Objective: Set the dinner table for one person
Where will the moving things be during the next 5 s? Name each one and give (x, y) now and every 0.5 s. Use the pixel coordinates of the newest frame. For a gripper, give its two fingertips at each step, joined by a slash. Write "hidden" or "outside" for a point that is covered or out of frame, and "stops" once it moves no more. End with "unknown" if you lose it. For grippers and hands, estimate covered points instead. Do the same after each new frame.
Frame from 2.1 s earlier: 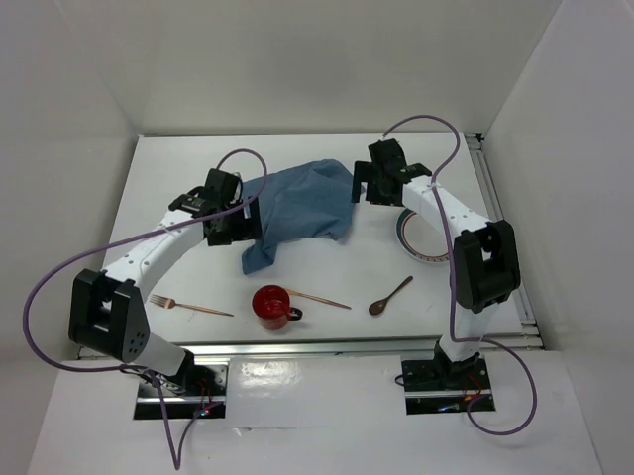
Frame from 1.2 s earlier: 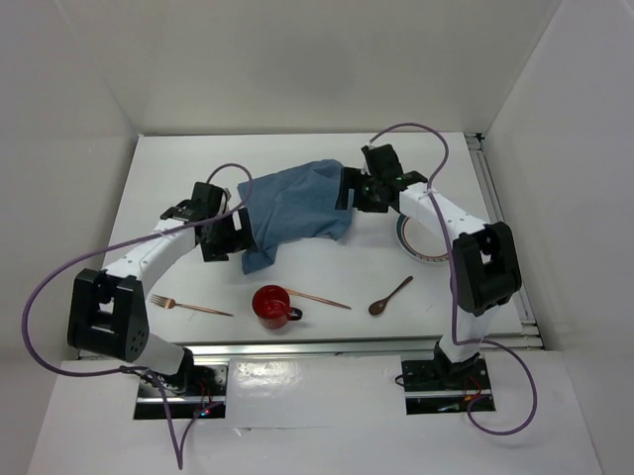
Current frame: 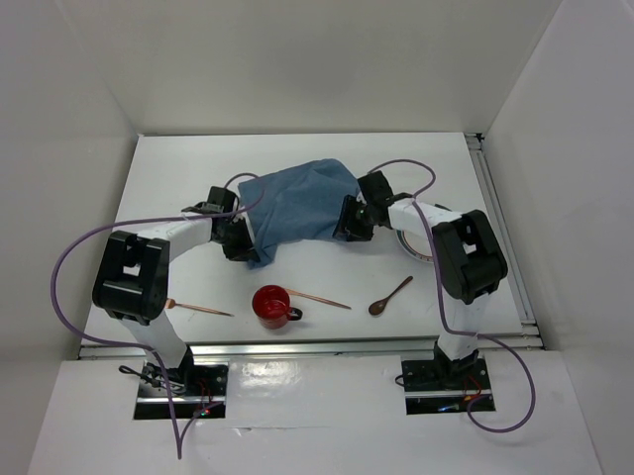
blue cloth placemat: (298, 207) (297, 195) (296, 184) (303, 170) (308, 132) (310, 176) (314, 198) (314, 199) (312, 205) (310, 210) (310, 210)
robot's left gripper: (256, 259)/(257, 259) (255, 222)/(255, 222) (227, 177)/(228, 176) (230, 139)/(230, 139) (235, 109)/(236, 109) (211, 209)/(233, 192) (237, 206)/(242, 203) (251, 233)/(256, 231) (241, 239)/(245, 237) (231, 247)/(240, 243) (218, 208)/(241, 199)
robot's right gripper: (334, 234)/(347, 239) (342, 207)/(342, 207) (364, 176)/(364, 176) (372, 130)/(372, 130) (377, 95)/(377, 95) (358, 194)/(383, 195) (365, 198)/(366, 198) (363, 224)/(364, 225) (357, 238)/(357, 238) (360, 245)/(361, 245) (408, 213)/(432, 233)

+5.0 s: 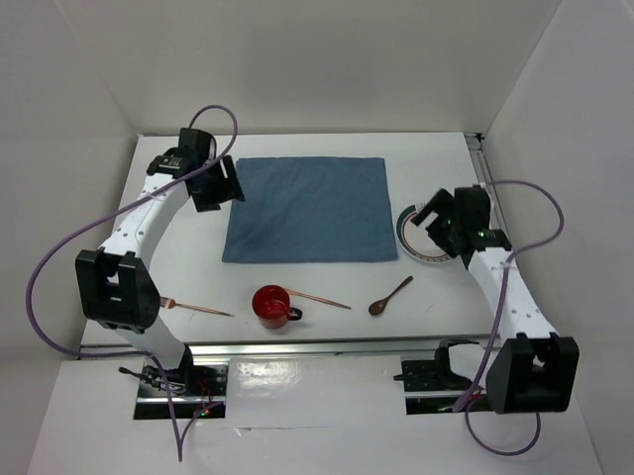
white plate with green rim: (431, 233) (431, 233) (431, 233) (429, 221) (401, 200) (325, 201) (314, 214) stops
red mug: (273, 307) (273, 307) (273, 307) (273, 307) (273, 307) (273, 307) (273, 307) (273, 307) (273, 307) (277, 294) (305, 234)
robot's left gripper: (220, 207)/(244, 199) (234, 222)/(260, 215) (234, 221)/(260, 215) (234, 221)/(260, 215) (226, 219)/(253, 212) (209, 230)/(237, 219) (210, 253)/(238, 241) (198, 245)/(227, 231) (188, 243)/(216, 227) (187, 245)/(215, 228) (196, 251)/(222, 235)
robot's right gripper: (412, 219)/(435, 240) (417, 254)/(431, 281) (429, 249)/(434, 273) (441, 252)/(441, 252) (421, 199)/(421, 201) (347, 206)/(348, 207) (331, 211)/(348, 224) (321, 206)/(349, 208) (272, 292)/(290, 276) (284, 293)/(284, 293) (319, 202)/(321, 201)

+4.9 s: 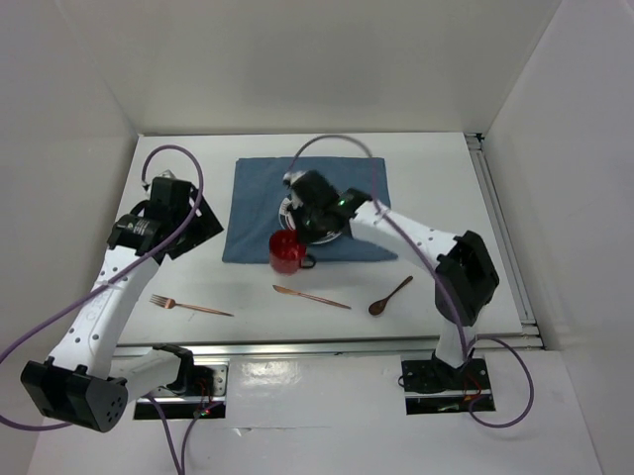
red mug: (289, 251) (362, 169) stops
copper fork: (191, 306) (191, 306) (191, 306) (191, 306) (191, 306) (192, 302) (203, 278) (241, 224) (256, 206) stops
robot's left gripper: (191, 245)/(218, 228) (207, 281)/(232, 264) (202, 291)/(227, 270) (199, 295)/(224, 272) (196, 312)/(214, 287) (199, 316)/(209, 298) (201, 274)/(201, 274) (239, 227)/(239, 227) (256, 216)/(256, 216) (247, 214)/(267, 215) (223, 199)/(247, 195)
robot's right gripper: (300, 239)/(302, 238) (378, 166)/(380, 166) (380, 163)/(381, 163) (364, 160)/(390, 168) (371, 139)/(399, 149) (374, 161)/(401, 170) (380, 155)/(408, 165) (387, 166)/(415, 177) (368, 220)/(397, 224) (329, 266)/(353, 255) (314, 301)/(328, 285)

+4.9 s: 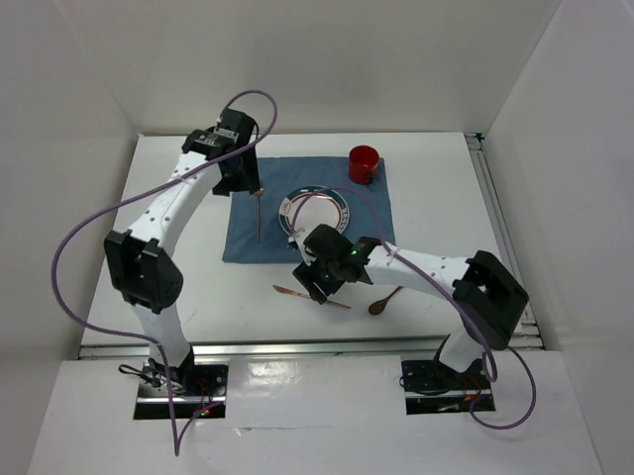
copper knife: (311, 297) (311, 297) (334, 266) (362, 231) (363, 221) stops
dark wooden spoon: (389, 297) (389, 297) (389, 297) (389, 297) (389, 297) (389, 297) (389, 297) (389, 296) (382, 281) (381, 274) (381, 274)
robot's left gripper: (228, 194)/(251, 191) (220, 211)/(244, 205) (220, 210)/(243, 204) (218, 203)/(241, 197) (214, 201)/(238, 195) (213, 201)/(237, 195) (216, 202)/(239, 196) (220, 203)/(243, 198) stops
robot's right gripper: (313, 297)/(328, 281) (314, 304)/(322, 293) (313, 304)/(314, 302) (360, 236)/(362, 236) (363, 226)/(365, 226) (354, 221)/(366, 223) (374, 221)/(396, 226) (371, 298)/(398, 312) (340, 286)/(367, 297) (348, 266)/(376, 267) (374, 255)/(403, 260)

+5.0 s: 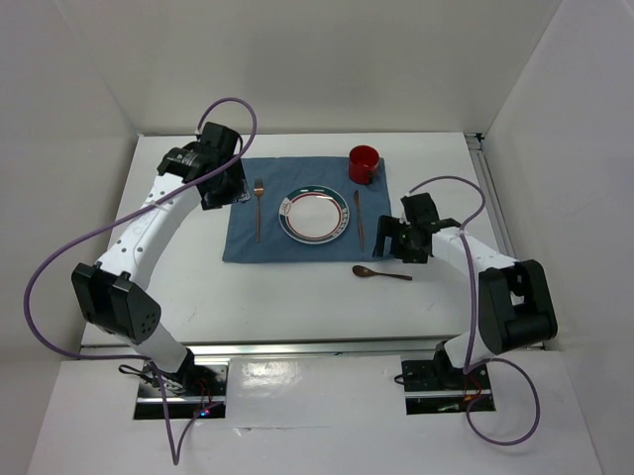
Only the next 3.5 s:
dark wooden spoon: (381, 274) (375, 287) (369, 285) (373, 250) (375, 213) stops
robot's right gripper: (374, 255)/(403, 260) (359, 277)/(386, 282) (354, 299)/(368, 300) (367, 284)/(367, 284) (373, 219)/(374, 220) (370, 224)/(371, 224) (364, 216)/(379, 216) (394, 193)/(427, 203)

